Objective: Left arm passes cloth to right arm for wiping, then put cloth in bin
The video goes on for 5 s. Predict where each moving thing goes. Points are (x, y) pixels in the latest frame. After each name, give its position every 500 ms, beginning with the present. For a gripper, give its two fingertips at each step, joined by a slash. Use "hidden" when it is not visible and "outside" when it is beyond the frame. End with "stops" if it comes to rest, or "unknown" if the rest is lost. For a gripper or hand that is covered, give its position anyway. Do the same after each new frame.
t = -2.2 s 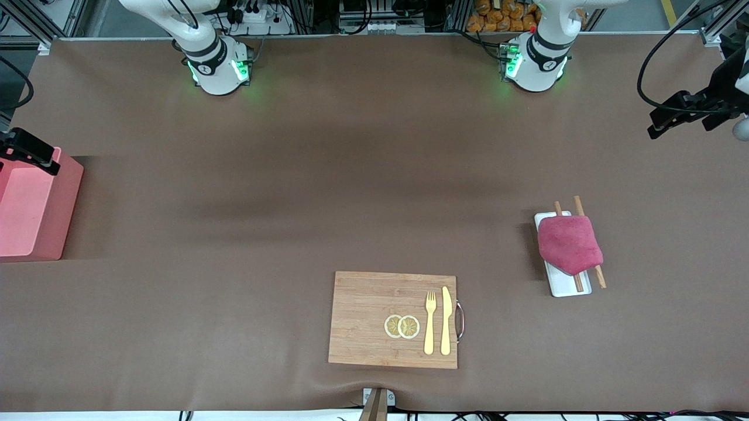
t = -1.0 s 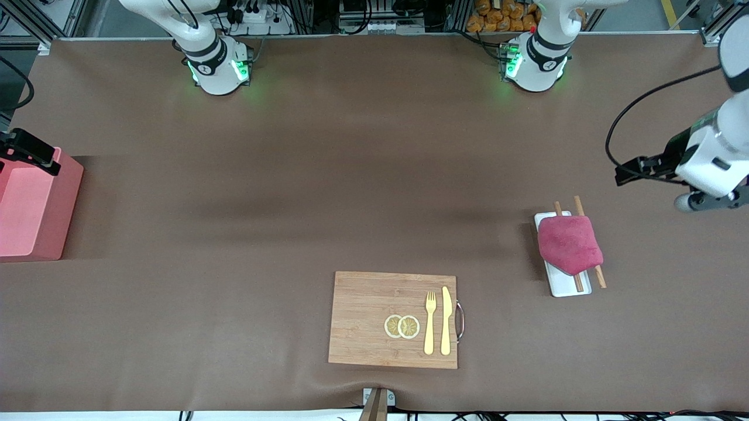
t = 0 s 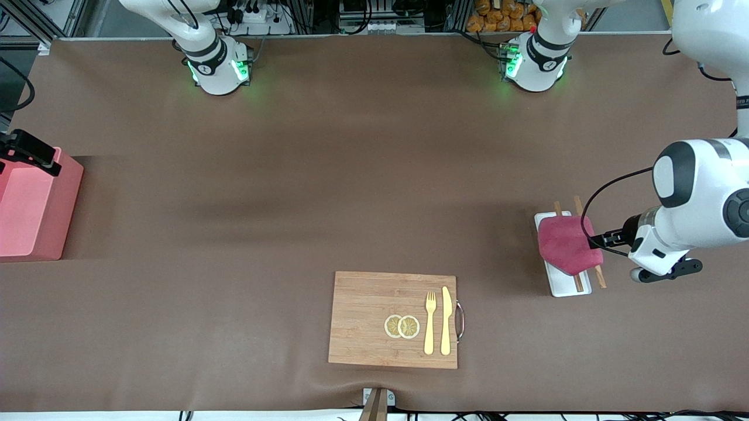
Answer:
dark pink cloth: (570, 243) (570, 243) (570, 243) (570, 243) (570, 243) (571, 244) (570, 245) (539, 236) (470, 222) (377, 217) (314, 217)
robot's left gripper: (592, 243)/(624, 236) (588, 244)/(614, 238) (586, 243)/(608, 238) (587, 243)/(604, 239) (586, 244)/(601, 241) (590, 245)/(595, 244) (586, 247)/(588, 247) (548, 234)/(550, 234) (476, 212)/(477, 211) (377, 212)/(378, 210) (318, 209)/(318, 208)
robot's right gripper: (4, 170)/(57, 172) (5, 170)/(57, 172) (5, 170)/(57, 172) (5, 170)/(57, 172) (6, 171)/(58, 173) (11, 174)/(62, 175) (15, 175)/(66, 176) (37, 180)/(89, 179) (65, 190)/(113, 185) (141, 167)/(178, 172) (213, 154)/(236, 183)

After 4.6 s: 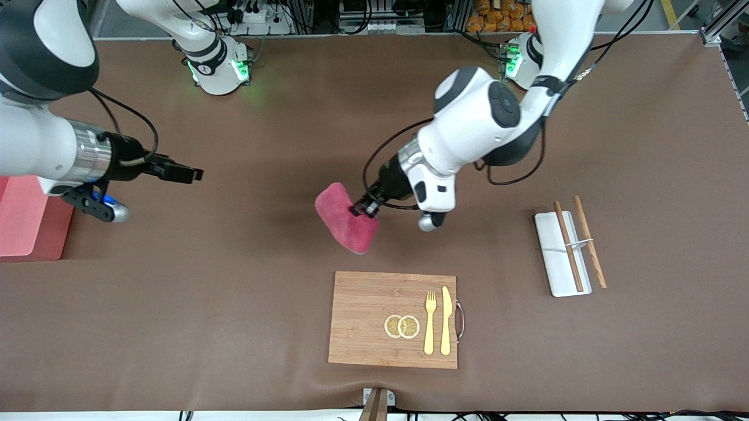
dark pink cloth: (346, 218) (302, 216) (300, 214) (300, 211) (303, 210) (308, 213) (296, 230) (240, 240) (159, 243) (119, 246) (197, 244)
robot's left gripper: (354, 212)/(355, 210) (309, 209)/(309, 207) (293, 208)/(293, 207) (292, 208)/(292, 207) (292, 210)/(293, 207) (305, 225)/(309, 197) (376, 237)/(385, 205) (468, 238)/(493, 214) (555, 232)/(590, 216) (596, 212)/(637, 200) (633, 170)/(682, 161)
robot's right gripper: (167, 161)/(200, 173) (229, 161)/(249, 194) (270, 184)/(284, 219) (293, 191)/(301, 211) (308, 198)/(309, 201) (307, 204)/(308, 206) (295, 225)/(297, 226) (226, 243)/(228, 244) (141, 247)/(143, 246) (105, 254)/(108, 254) (185, 248)/(187, 247)

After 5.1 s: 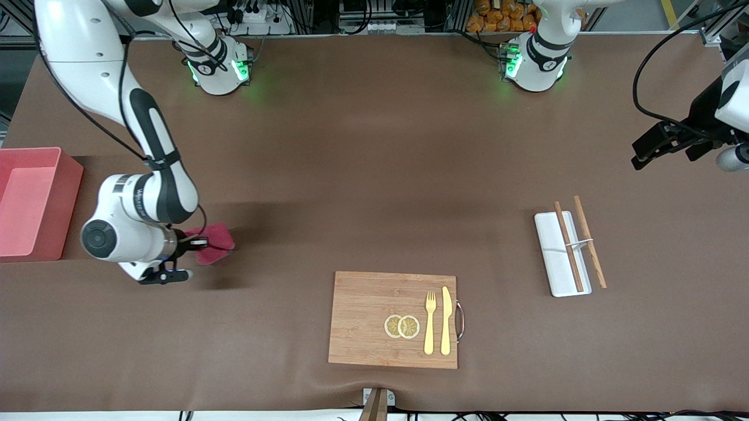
dark pink cloth: (212, 243) (252, 233) (193, 237) (83, 222) (17, 214) (6, 210) (13, 207) (19, 212) stops
robot's right gripper: (199, 246)/(200, 246) (252, 231)/(254, 231) (187, 238)/(189, 238) (75, 235)/(77, 234) outside outside outside/(6, 215) outside outside/(21, 215) (55, 225)/(94, 220) (125, 212)/(165, 218)

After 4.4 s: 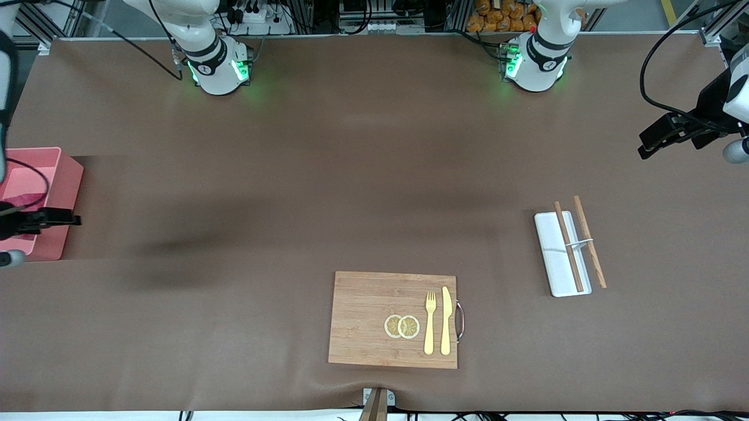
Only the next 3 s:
robot's right gripper: (43, 228)/(81, 221) (114, 215)/(154, 220) (81, 201)/(123, 206) (67, 188)/(108, 191) (66, 190)/(108, 193) (60, 195)/(103, 198) (54, 186)/(100, 186)

